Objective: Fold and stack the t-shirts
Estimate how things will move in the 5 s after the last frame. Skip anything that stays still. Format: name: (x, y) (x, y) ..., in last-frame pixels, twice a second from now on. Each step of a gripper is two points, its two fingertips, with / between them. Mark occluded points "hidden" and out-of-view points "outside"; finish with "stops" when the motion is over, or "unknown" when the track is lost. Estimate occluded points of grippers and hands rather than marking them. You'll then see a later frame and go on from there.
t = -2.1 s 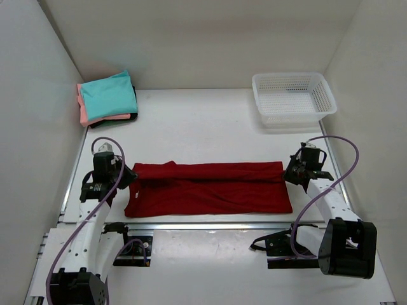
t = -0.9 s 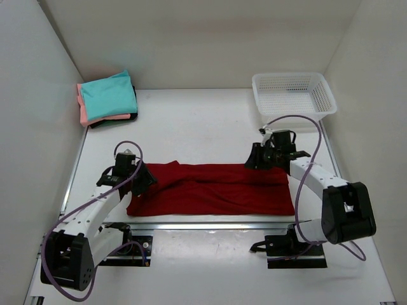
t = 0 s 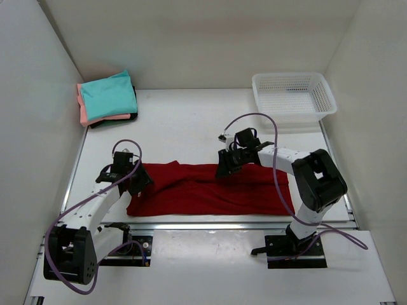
red t-shirt: (212, 189) (212, 189) (212, 189) (212, 189) (213, 188) (220, 180) (207, 174) (198, 169) (198, 169) (200, 162) (200, 157)
robot's left gripper: (143, 188)/(153, 181) (143, 187)/(153, 181) (143, 187)/(152, 180) (144, 187)/(153, 181) (152, 191)/(162, 186) (165, 161)/(175, 156) (184, 113)/(193, 110) (184, 104)/(194, 100) (183, 127)/(192, 124) (197, 117)/(205, 115) (198, 111)/(206, 107)
robot's right gripper: (215, 177)/(218, 176) (220, 171)/(224, 170) (218, 177)/(219, 176) (222, 191)/(223, 191) (238, 164)/(241, 163) (252, 179)/(253, 179) (209, 189)/(209, 189) (202, 166)/(203, 166) (223, 185)/(224, 185) (225, 204)/(226, 204) (224, 198)/(224, 198)

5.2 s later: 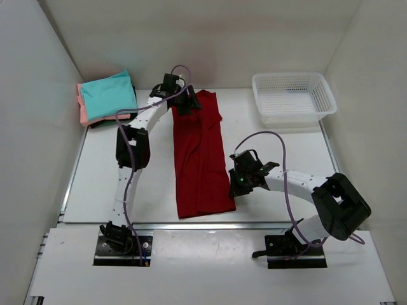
red t-shirt: (200, 155) (200, 155) (200, 155) (202, 158) (203, 158) (202, 144) (202, 140) (202, 139) (201, 144) (198, 160) (199, 169)
robot's left gripper: (192, 113)/(202, 108) (173, 182)/(185, 179) (169, 213)/(181, 208) (180, 212)/(180, 212) (176, 207)/(176, 207) (177, 151)/(178, 150) (171, 153)/(179, 147) (173, 181)/(182, 176) (182, 172)/(183, 171) (174, 188)/(174, 188) (172, 207)/(172, 207)
robot's right gripper: (229, 195)/(230, 195) (235, 190)/(240, 190) (227, 204)/(234, 204) (230, 214)/(231, 214) (233, 210)/(234, 210) (227, 148)/(228, 149) (235, 148)/(242, 150) (225, 175)/(233, 178) (220, 179)/(224, 181) (228, 200)/(229, 200) (231, 215)/(231, 215)

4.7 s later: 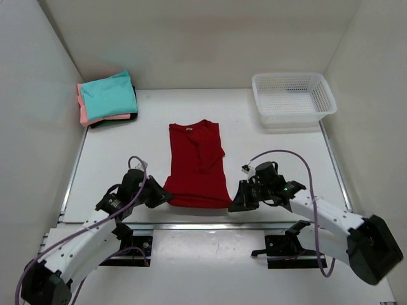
red t-shirt: (197, 166) (200, 164) (204, 148) (206, 141) (206, 142) (204, 152) (199, 163) (196, 168) stops
robot's left gripper: (172, 196)/(172, 196) (172, 207)/(173, 206) (171, 141)/(176, 136) (169, 139)/(174, 133) (174, 148)/(181, 142) (171, 148)/(177, 143) (168, 148)/(174, 143) (168, 151)/(174, 146) stops
robot's right gripper: (229, 209)/(230, 209) (231, 212)/(231, 212) (220, 125)/(222, 126) (225, 116)/(239, 125) (217, 124)/(231, 129) (220, 140)/(221, 140) (210, 167)/(218, 168) (217, 147)/(226, 149) (218, 153)/(218, 153) (213, 145)/(213, 145) (204, 139)/(204, 139)

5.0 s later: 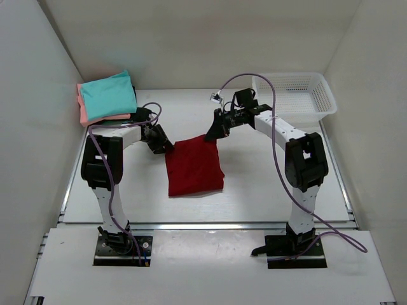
robot's left gripper: (167, 152)/(173, 147) (166, 151)/(172, 146) (174, 135)/(180, 129) (180, 132)/(186, 127) (186, 141)/(186, 141) (179, 141)/(179, 141) (171, 144)/(171, 144) (163, 145)/(163, 145) (157, 145)/(157, 145) (152, 163)/(152, 163) (147, 162)/(152, 157)
robot's right gripper: (204, 139)/(204, 139) (204, 140)/(204, 139) (205, 142)/(205, 141) (206, 144)/(206, 144) (206, 143)/(206, 142) (209, 147)/(209, 147) (208, 145)/(208, 145) (198, 134)/(202, 131) (202, 139)/(214, 133) (201, 144)/(214, 138) (197, 153)/(213, 147)

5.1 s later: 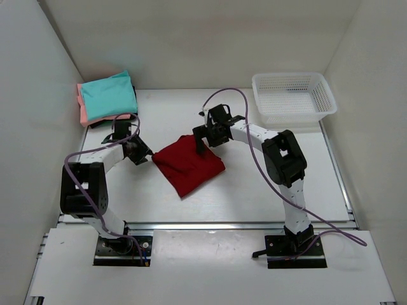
red t-shirt: (189, 165) (191, 163) (191, 163) (185, 162) (171, 142) (137, 95) (117, 93) (111, 95) stops
robot's left gripper: (147, 159)/(153, 154) (164, 171)/(172, 165) (167, 173)/(178, 163) (171, 164)/(172, 163) (157, 139)/(158, 138) (131, 83)/(133, 83) (95, 91)/(96, 91) (85, 89)/(94, 86) (83, 93)/(100, 84) (125, 137)/(144, 129) (131, 165)/(149, 158)
robot's right gripper: (198, 151)/(215, 145) (199, 151)/(216, 144) (199, 151)/(216, 144) (211, 151)/(230, 147) (241, 146)/(262, 144) (244, 143)/(265, 142) (241, 133)/(262, 133) (237, 135)/(258, 134) (240, 149)/(261, 146) (256, 158)/(278, 158) (248, 175)/(269, 175)

